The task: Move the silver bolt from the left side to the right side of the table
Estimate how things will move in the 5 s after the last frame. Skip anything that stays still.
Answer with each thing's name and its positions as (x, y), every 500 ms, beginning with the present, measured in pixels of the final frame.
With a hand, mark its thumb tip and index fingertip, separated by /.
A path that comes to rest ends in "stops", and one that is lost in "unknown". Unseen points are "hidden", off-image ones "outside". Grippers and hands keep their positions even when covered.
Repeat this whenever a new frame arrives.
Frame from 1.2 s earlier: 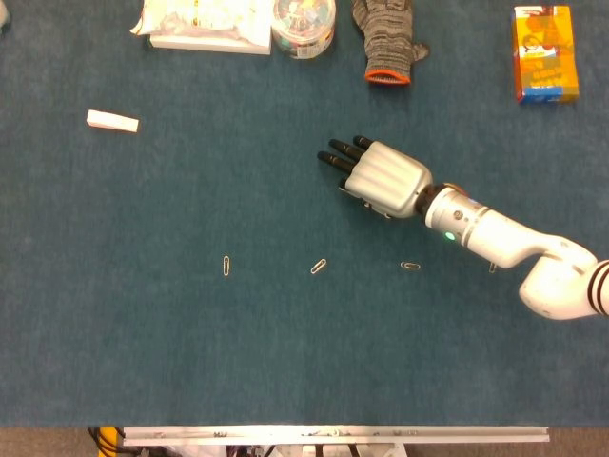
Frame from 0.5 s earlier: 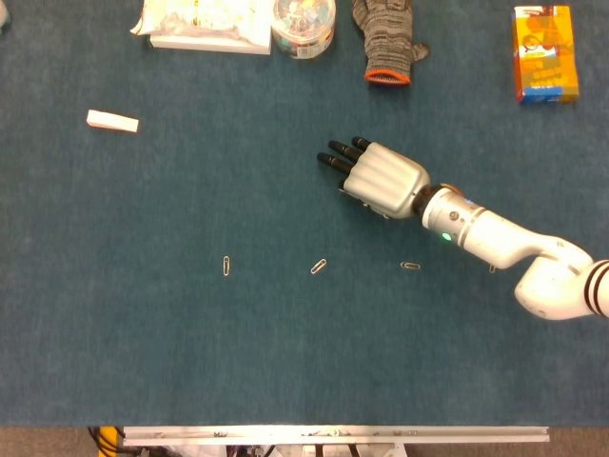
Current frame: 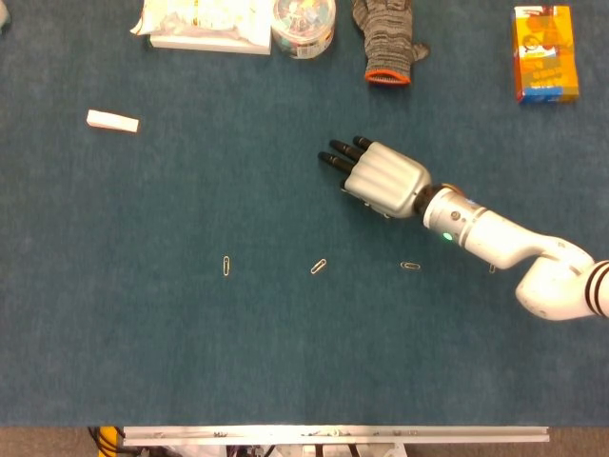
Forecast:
silver bolt: (366, 204) (376, 197) (385, 212) (394, 234) (407, 262) (417, 270) (444, 274) (488, 273) (514, 269) stops
metal paper clip: (410, 266) (410, 266) (410, 266) (410, 266) hidden hidden hidden hidden (493, 257) (497, 260) (493, 263)
five-fingered robot hand: (367, 202)/(344, 188) (378, 197)/(356, 184) (386, 214)/(366, 202) (395, 237)/(376, 226) (409, 268)/(391, 255) (418, 277)/(403, 264) (444, 281)/(431, 268) (487, 281)/(476, 265) (513, 277)/(504, 259) (515, 280)/(507, 262) (512, 281)/(503, 264)

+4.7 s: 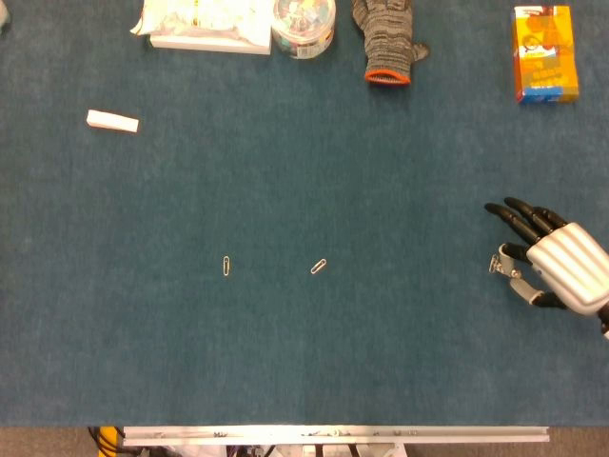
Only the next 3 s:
silver bolt: (516, 274) (512, 272) (548, 227) (559, 205) stops
metal paper clip: (496, 263) (492, 264) (527, 211) (536, 189) stops
metal paper clip: (493, 264) (491, 265) (525, 212) (534, 190) stops
five-fingered robot hand: (514, 282)/(505, 265) (510, 281)/(501, 263) (549, 239)/(544, 219) (554, 218)/(545, 177) (557, 218)/(545, 166) outside outside

